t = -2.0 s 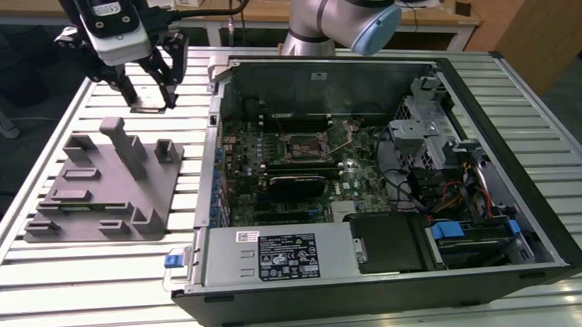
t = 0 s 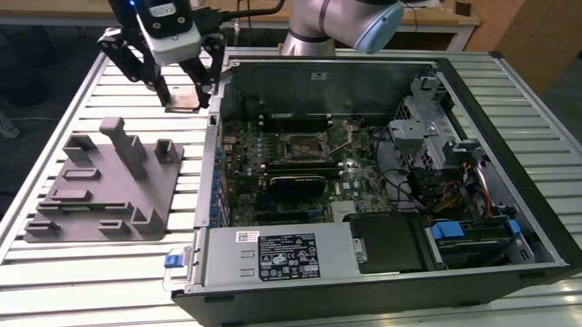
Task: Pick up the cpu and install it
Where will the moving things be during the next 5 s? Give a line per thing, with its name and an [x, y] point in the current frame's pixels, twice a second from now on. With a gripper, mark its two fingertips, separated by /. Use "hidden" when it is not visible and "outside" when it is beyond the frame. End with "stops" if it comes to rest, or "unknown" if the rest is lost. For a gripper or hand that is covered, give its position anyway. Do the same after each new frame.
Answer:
square silver CPU chip: [183, 99] [194, 99] [204, 99] [215, 99] [225, 99] [234, 99] [242, 99] [250, 99] [258, 99] [266, 99] [271, 100]
gripper: [202, 103]/[170, 103] [214, 103]/[182, 103] [224, 103]/[192, 103] [234, 103]/[201, 103] [243, 103]/[211, 103] [252, 103]/[220, 102] [259, 103]/[227, 102] [267, 103]/[235, 102] [275, 103]/[243, 102] [283, 103]/[251, 102] [289, 103]/[258, 102]

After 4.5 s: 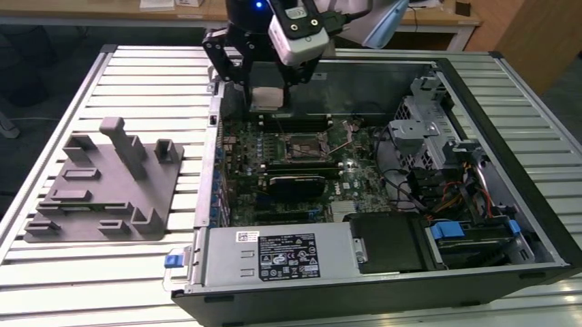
square silver CPU chip: [266, 99] [271, 100] [276, 102] [281, 103] [285, 105] [285, 108] [286, 111] [285, 112] [285, 114] [286, 116] [289, 118]
gripper: [283, 103]/[251, 102] [289, 103]/[258, 102] [294, 103]/[263, 102] [298, 105]/[267, 104] [300, 109]/[269, 108] [300, 112]/[271, 111] [300, 114]/[271, 114] [300, 116]/[271, 116] [299, 117]/[271, 117] [300, 119]/[272, 118] [302, 121]/[276, 121]

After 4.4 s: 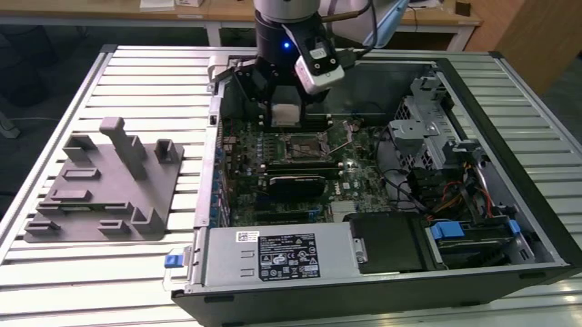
square silver CPU chip: [286, 115] [289, 118] [292, 120] [296, 123] [298, 124] [300, 126] [303, 128] stops
gripper: [299, 118]/[272, 118] [301, 121]/[275, 120] [305, 123]/[279, 123] [308, 126]/[282, 126] [311, 128]/[285, 128] [313, 130]/[288, 130] [314, 132]/[289, 132] stops

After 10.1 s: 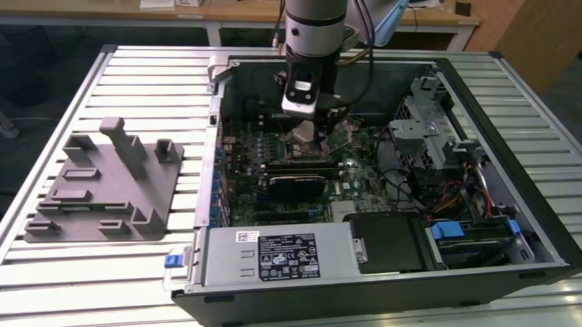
gripper: [316, 141]/[298, 129] [315, 142]/[298, 129] [314, 143]/[299, 129] [313, 144]/[300, 129] [312, 145]/[301, 129] [311, 147]/[302, 130] [310, 149]/[302, 132] [311, 149]/[304, 132] [313, 149]/[307, 132] stops

